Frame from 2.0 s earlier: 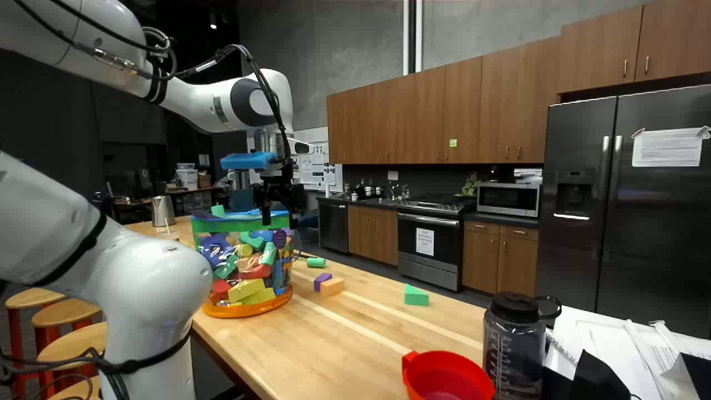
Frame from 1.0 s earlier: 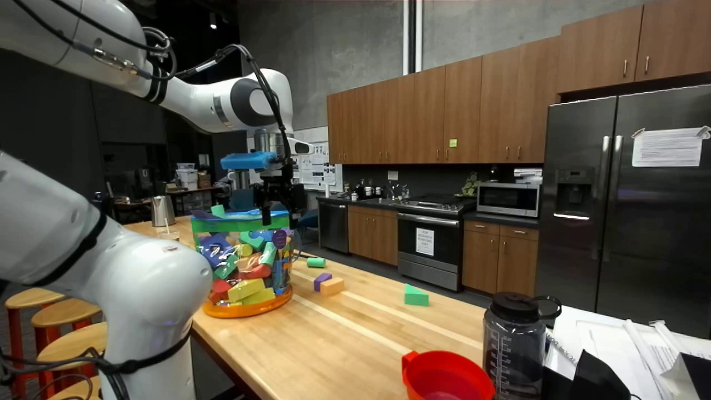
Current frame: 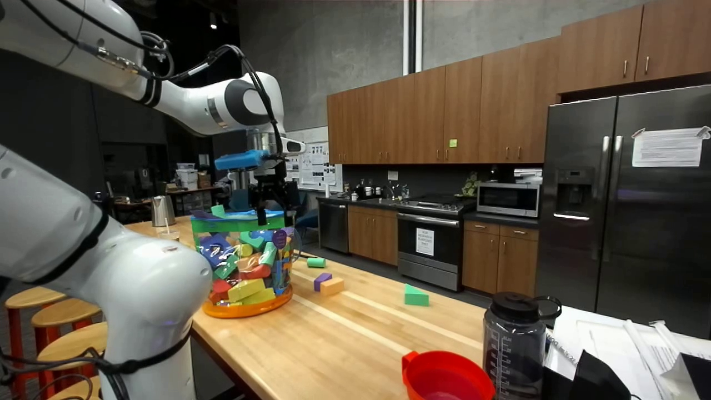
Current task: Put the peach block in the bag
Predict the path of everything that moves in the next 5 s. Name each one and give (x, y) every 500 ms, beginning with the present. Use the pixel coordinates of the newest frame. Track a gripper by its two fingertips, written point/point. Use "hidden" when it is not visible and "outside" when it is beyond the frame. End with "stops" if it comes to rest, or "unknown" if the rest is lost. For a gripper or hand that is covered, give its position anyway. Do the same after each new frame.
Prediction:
gripper: (289, 228)/(264, 227) (287, 205)/(266, 202) (290, 198)/(272, 193) (290, 198)/(272, 193) (293, 228)/(277, 221) (296, 236)/(280, 227) (294, 240)/(279, 232) (291, 232)/(276, 224) (282, 220)/(269, 211) (289, 196)/(279, 186) (320, 190)/(311, 178)

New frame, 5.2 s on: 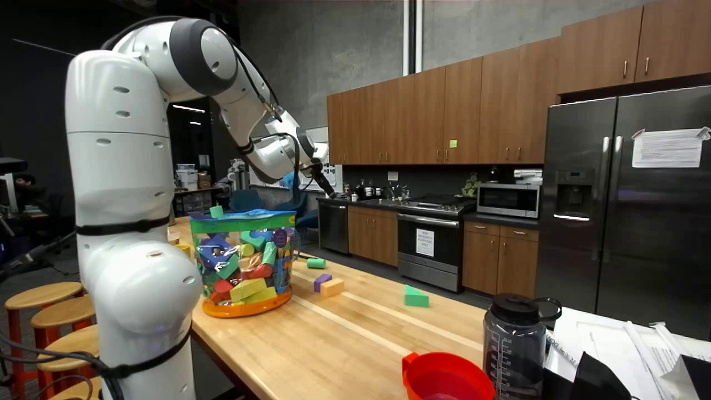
gripper: (334, 196)/(325, 185) (347, 230)/(338, 221) (341, 252)/(332, 243) (342, 264)/(334, 258) (332, 276)/(325, 268) (333, 276)/(324, 266) (343, 274)/(334, 265) (341, 275)/(332, 267) (340, 278)/(332, 270) (340, 284)/(331, 275) (342, 285)/(333, 276)

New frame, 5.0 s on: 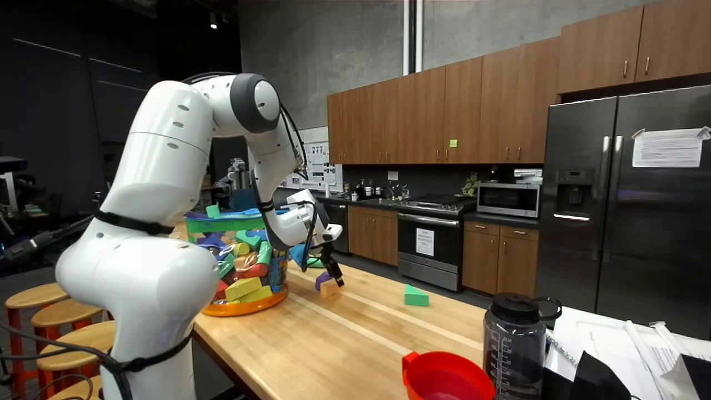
peach block: (332, 287) (332, 288) (330, 289) (326, 287) (326, 255) (327, 212) (308, 180) hidden hidden (288, 193) (285, 197)
gripper: (342, 285)/(333, 276) (343, 287)/(335, 278) (341, 292)/(334, 285) (337, 290)/(333, 286) (335, 263)/(332, 259) (341, 212)/(336, 207) (318, 182)/(313, 176) (271, 166)/(264, 159) (278, 156)/(271, 149) (301, 185)/(294, 179) (295, 195)/(287, 191)

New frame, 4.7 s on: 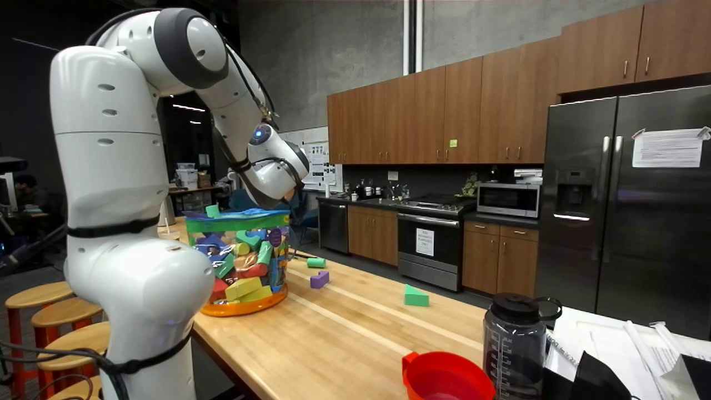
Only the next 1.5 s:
gripper: (298, 189)/(291, 184) (295, 197)/(286, 191) (295, 191)/(277, 179) (317, 169)/(300, 157)

